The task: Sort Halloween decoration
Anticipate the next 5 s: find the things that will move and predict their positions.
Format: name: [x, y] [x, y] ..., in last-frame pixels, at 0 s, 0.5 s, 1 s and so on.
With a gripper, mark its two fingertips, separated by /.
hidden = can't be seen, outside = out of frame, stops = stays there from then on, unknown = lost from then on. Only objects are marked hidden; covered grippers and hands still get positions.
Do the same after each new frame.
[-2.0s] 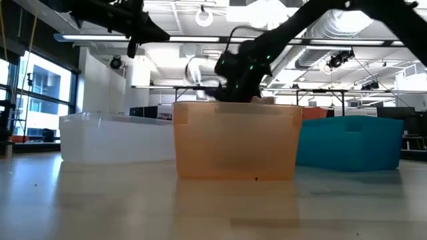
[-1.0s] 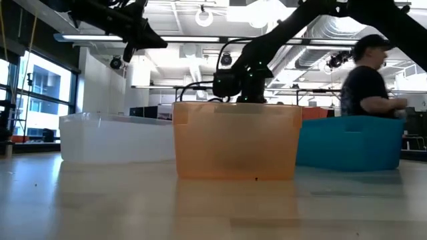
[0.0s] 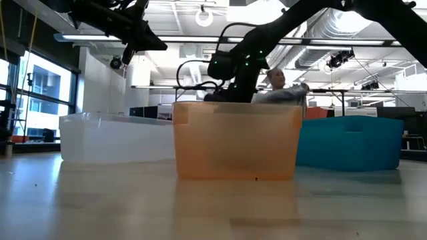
robot's right gripper: [224, 139]/[233, 141] [226, 151]/[237, 152] [232, 152]/[239, 153] [234, 146]/[234, 146] [226, 143]/[233, 145] [224, 143]/[232, 145] [220, 143]/[229, 146] [222, 148]/[232, 151] [226, 154]/[233, 154] [220, 136]/[220, 136] [237, 118]/[237, 118]

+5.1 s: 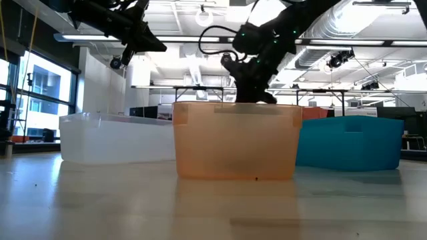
robot's right gripper: [234, 113]/[234, 113] [225, 134]/[230, 135] [224, 151]/[229, 149] [227, 152]/[230, 151] [235, 153]/[235, 153] [225, 121]/[225, 121] [239, 125]/[239, 125] [233, 144]/[237, 144] [221, 153]/[235, 154] [228, 159]/[230, 159] [230, 134]/[230, 134]

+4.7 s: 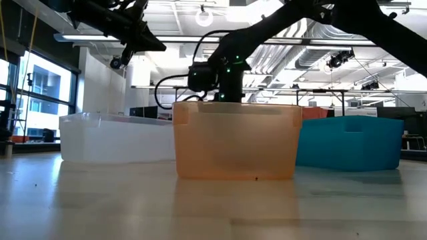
robot's left gripper: [166, 49]/[166, 49] [165, 50]/[165, 50] [163, 55]/[163, 55] [163, 55]/[163, 55] [161, 53]/[161, 53] [156, 59]/[156, 59] stops
robot's right gripper: [229, 152]/[229, 152] [229, 128]/[229, 128] [234, 119]/[234, 119] [212, 131]/[212, 131] [207, 147]/[219, 149] [208, 149]/[218, 151] [214, 156]/[223, 157] [222, 157]/[223, 157] [218, 141]/[220, 141] [208, 144]/[216, 145] [213, 156]/[219, 156]

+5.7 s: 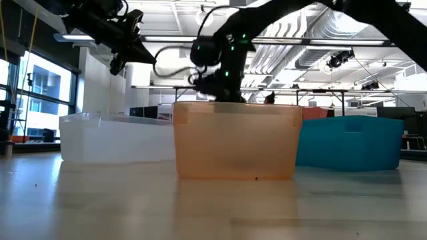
robot's left gripper: [156, 63]/[156, 63] [157, 61]/[157, 61] [181, 18]/[181, 18] [195, 6]/[195, 6] [195, 8]/[195, 8] [194, 21]/[194, 21] [193, 27]/[193, 27] [196, 27]/[196, 27] [212, 102]/[212, 101] [210, 137]/[213, 135] [215, 137]/[215, 137]
robot's right gripper: [221, 131]/[221, 131] [251, 91]/[251, 91] outside outside [281, 36]/[281, 36] [313, 118]/[313, 118] [306, 136]/[310, 138] [271, 60]/[279, 72] [283, 55]/[292, 62] [273, 71]/[283, 77] [251, 79]/[252, 79]

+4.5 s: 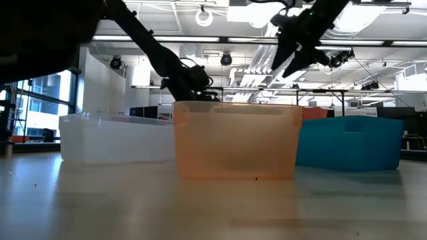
robot's left gripper: [210, 137]/[213, 135] [215, 137]/[215, 137] [208, 146]/[208, 146] [191, 60]/[191, 60] [163, 38]/[163, 38] stops
robot's right gripper: [273, 71]/[283, 77] [251, 79]/[252, 79] [246, 72]/[246, 72] [226, 109]/[226, 109] [216, 140]/[216, 140] [222, 150]/[222, 150] [250, 152]/[250, 152] [272, 154]/[272, 154] [271, 141]/[271, 141] [282, 135]/[287, 138] [279, 153]/[292, 157]

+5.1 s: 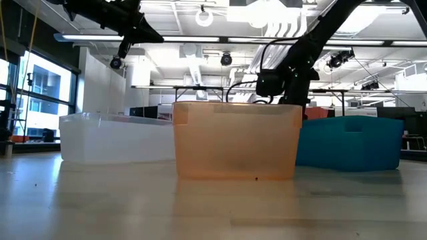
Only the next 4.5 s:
robot's left gripper: [163, 41]/[163, 41] [163, 41]/[163, 41] [163, 43]/[163, 43] [164, 40]/[164, 40] [175, 7]/[175, 7] [184, 6]/[184, 6] [184, 8]/[184, 8] [184, 15]/[184, 15] [179, 14]/[179, 14] [177, 19]/[177, 19]
robot's right gripper: [280, 154]/[292, 157] [281, 155]/[292, 158] [288, 156]/[289, 156] [260, 64]/[260, 64] [254, 13]/[254, 14] [256, 8]/[256, 8] [319, 69]/[319, 69] [311, 128]/[311, 128] [316, 121]/[316, 127] [260, 6]/[264, 21]

